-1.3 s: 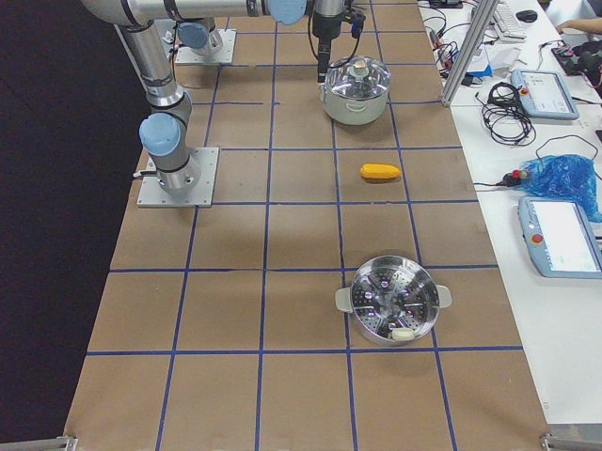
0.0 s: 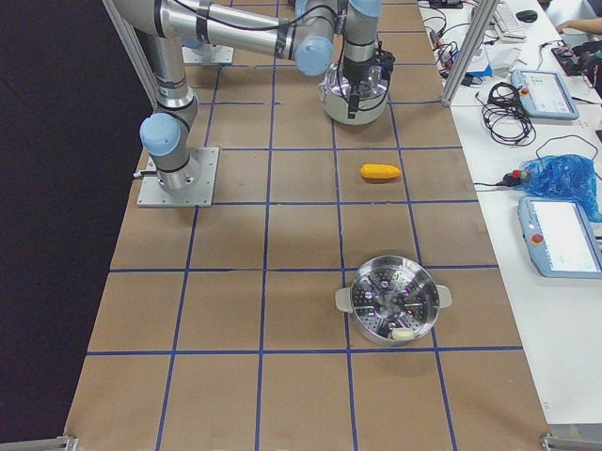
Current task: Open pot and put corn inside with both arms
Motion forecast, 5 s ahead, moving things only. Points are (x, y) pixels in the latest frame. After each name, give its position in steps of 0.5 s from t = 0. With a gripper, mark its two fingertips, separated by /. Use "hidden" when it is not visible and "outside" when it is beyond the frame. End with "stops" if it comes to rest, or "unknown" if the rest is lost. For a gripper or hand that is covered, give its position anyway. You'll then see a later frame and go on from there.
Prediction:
yellow corn cob: (380, 172) (380, 172) (380, 172) (381, 170) (382, 146) (381, 108) (372, 88) (362, 76) (357, 86) (356, 90) (355, 92)
glass pot lid: (357, 75) (357, 75) (357, 75) (357, 75) (358, 64) (359, 46) stops
right gripper: (352, 118)/(351, 109) (376, 164)/(375, 153) (380, 177)/(380, 166) (382, 177)/(381, 167) (382, 153)/(381, 145) (381, 116)/(380, 108) (372, 96)/(371, 88) (362, 83)/(361, 76) (358, 93)/(357, 86) (357, 98)/(356, 89) (353, 89)/(352, 80)
left gripper: outside (355, 44)/(350, 34) (360, 64)/(355, 55) (361, 69)/(357, 62) (361, 57)/(358, 51) (361, 37)/(358, 33) (360, 35)/(357, 31) (359, 36)/(357, 32) (359, 39)/(357, 35) (360, 40)/(356, 33) outside

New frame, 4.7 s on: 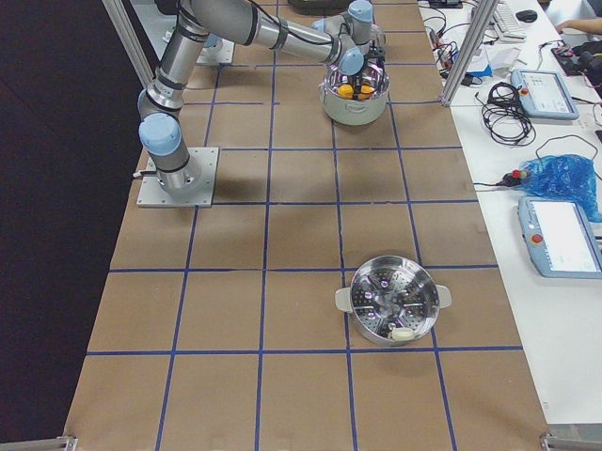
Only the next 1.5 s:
right gripper: (357, 99)/(356, 89) (350, 81)/(349, 72) (340, 67)/(339, 59) (320, 63)/(320, 55)

